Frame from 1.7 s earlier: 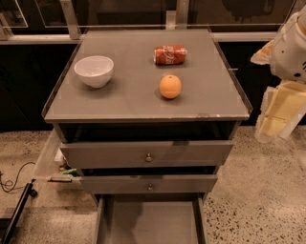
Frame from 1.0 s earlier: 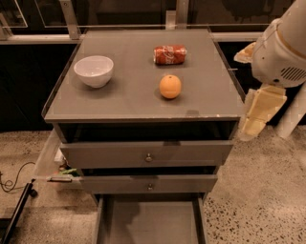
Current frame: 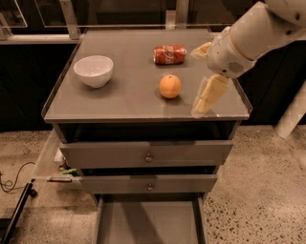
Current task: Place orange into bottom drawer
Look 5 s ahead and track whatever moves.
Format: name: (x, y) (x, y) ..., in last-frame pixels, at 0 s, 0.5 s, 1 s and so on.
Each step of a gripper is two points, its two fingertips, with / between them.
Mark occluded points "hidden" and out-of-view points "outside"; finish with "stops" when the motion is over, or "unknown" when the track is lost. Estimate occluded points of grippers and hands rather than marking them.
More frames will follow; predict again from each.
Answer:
orange: (170, 87) (170, 87) (170, 87) (170, 87) (170, 87) (170, 87) (171, 86) (171, 86) (172, 86) (176, 86) (191, 83)
robot gripper: (197, 113)/(192, 55) (186, 110)/(185, 58) (175, 107)/(178, 61) (172, 102)/(178, 58) (170, 102)/(178, 60) (168, 101)/(176, 64) (167, 96)/(173, 70) (167, 93)/(171, 74) (168, 93)/(172, 74) (173, 93)/(177, 74) (187, 91)/(191, 72)

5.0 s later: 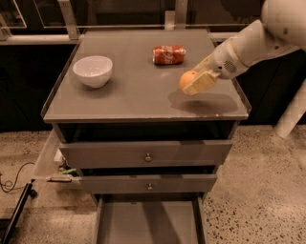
orange: (191, 83) (207, 90) (215, 114) (217, 140) (215, 154) (209, 173) (202, 197) (198, 211) (194, 212) (184, 208) (176, 207)
robot gripper: (187, 91)/(191, 72) (203, 100)/(207, 78) (210, 125)/(214, 100) (211, 152)/(216, 126) (209, 165)/(215, 140) (203, 184)/(209, 159) (197, 207)/(204, 185) (193, 221)/(200, 200) (189, 222)/(196, 200) (179, 217)/(186, 197) (171, 217)/(178, 197)

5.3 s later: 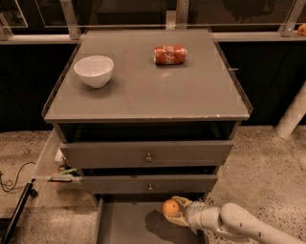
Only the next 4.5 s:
orange: (171, 208) (171, 212) (169, 213) (166, 217) (164, 220) (162, 221) (161, 223) (160, 223) (158, 224) (157, 225)
robot gripper: (167, 217)/(173, 198) (167, 221)/(172, 203) (165, 222)/(171, 203) (162, 225)/(168, 208) (160, 228)/(166, 211) (159, 230)/(164, 213) (157, 231)/(163, 214) (157, 233)/(163, 213) (157, 239)/(165, 210) (157, 242)/(165, 209)

